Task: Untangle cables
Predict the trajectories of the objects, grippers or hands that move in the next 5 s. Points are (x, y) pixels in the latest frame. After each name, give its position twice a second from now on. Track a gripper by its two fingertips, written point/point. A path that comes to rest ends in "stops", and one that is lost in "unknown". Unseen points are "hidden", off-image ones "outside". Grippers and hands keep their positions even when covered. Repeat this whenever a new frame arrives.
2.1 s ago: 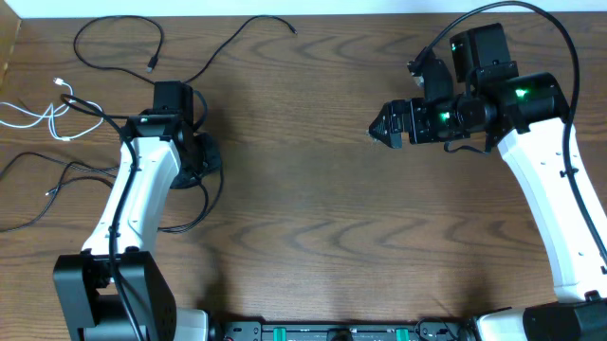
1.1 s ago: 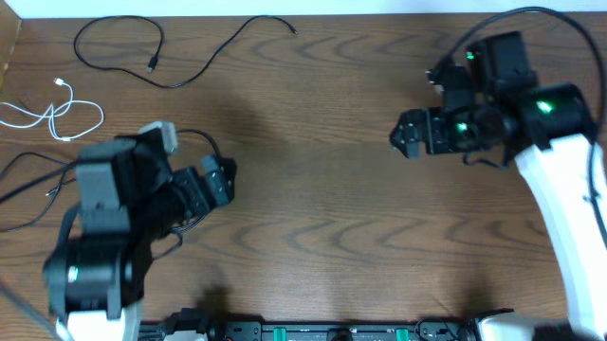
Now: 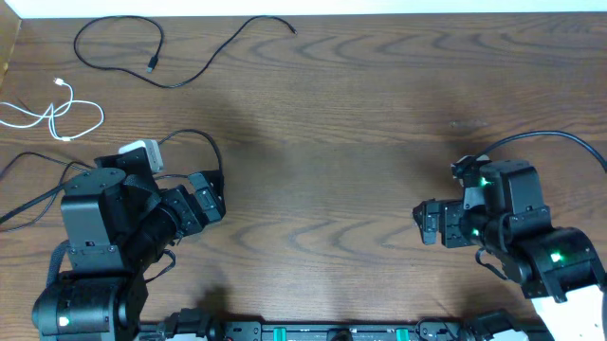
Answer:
robot's right gripper: (415, 212)/(464, 206) (413, 213)/(462, 208) (416, 214)/(466, 209) (447, 184)/(499, 183) (454, 185)/(508, 180) (454, 192)/(508, 188) stops

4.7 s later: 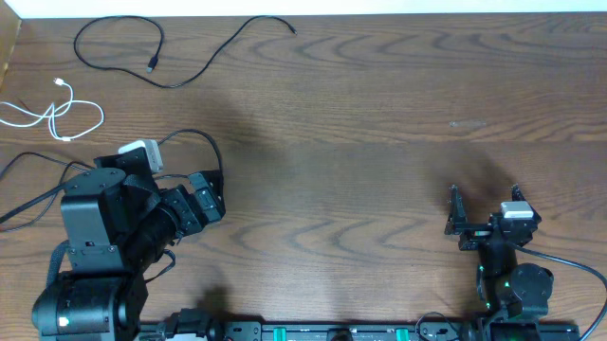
robot's left gripper: (176, 183)/(227, 170) (174, 201)/(223, 186) (193, 203)/(242, 206) (199, 197)/(249, 210) (202, 188)/(252, 205) (205, 179)/(254, 197) (208, 187)/(255, 201) (201, 189)/(248, 198) (196, 189)/(244, 197) stops

